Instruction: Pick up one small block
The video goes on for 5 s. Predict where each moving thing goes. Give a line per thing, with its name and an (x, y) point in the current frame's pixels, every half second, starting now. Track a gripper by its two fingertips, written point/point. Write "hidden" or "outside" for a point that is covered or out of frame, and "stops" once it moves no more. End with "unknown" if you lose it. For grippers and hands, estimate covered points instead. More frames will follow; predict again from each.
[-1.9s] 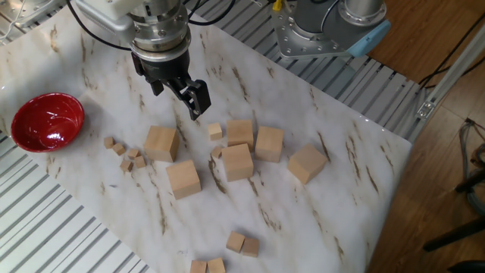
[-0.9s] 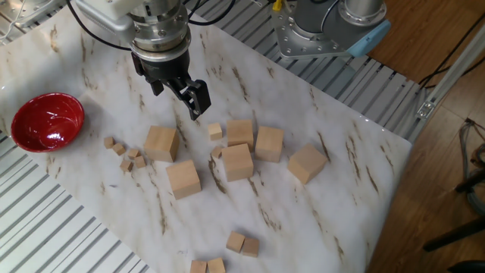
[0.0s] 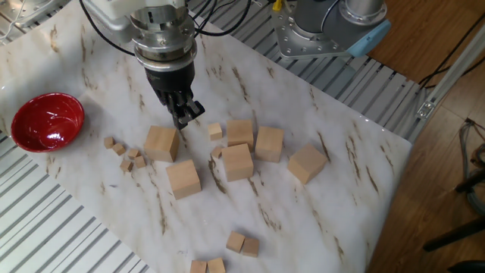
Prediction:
gripper: (183, 124)/(182, 124) (183, 125)/(182, 124) (175, 110)/(175, 109) (183, 105)/(183, 105) (187, 106)/(187, 106) (192, 113)/(191, 113) (217, 126)/(216, 126) (229, 124)/(228, 124) (227, 120)/(227, 120) (207, 115)/(207, 115) (180, 117)/(179, 116)

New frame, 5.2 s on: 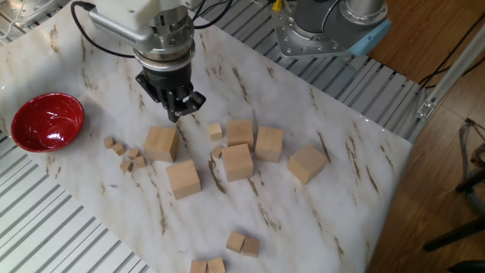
gripper: (177, 117)/(176, 117) (177, 118)/(177, 118) (181, 122)/(181, 121) (180, 123)/(179, 123) (166, 134)/(165, 134) (156, 157)/(155, 157) (194, 155)/(150, 157) (192, 150)/(150, 159) (193, 160)/(152, 170) (194, 167)/(154, 176) (195, 169)/(156, 178)

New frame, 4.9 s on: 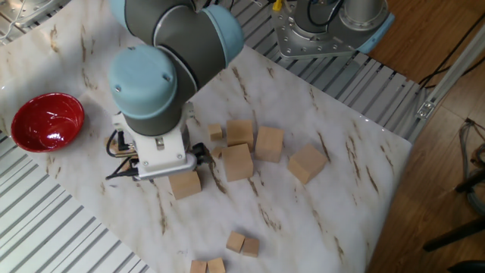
large wooden cube: (183, 179) (183, 179) (183, 179) (183, 179) (183, 179) (183, 179) (183, 179) (180, 180) (172, 170) (134, 154) (147, 152)
gripper: (194, 168)/(155, 177) (194, 167)/(154, 176) (195, 157)/(154, 167) (208, 163)/(168, 172) (205, 171)/(165, 180) (202, 175)/(163, 184) (202, 176)/(163, 184) (188, 185)/(177, 186) (173, 174)/(173, 174) (139, 157)/(139, 157) (152, 151)/(151, 151)

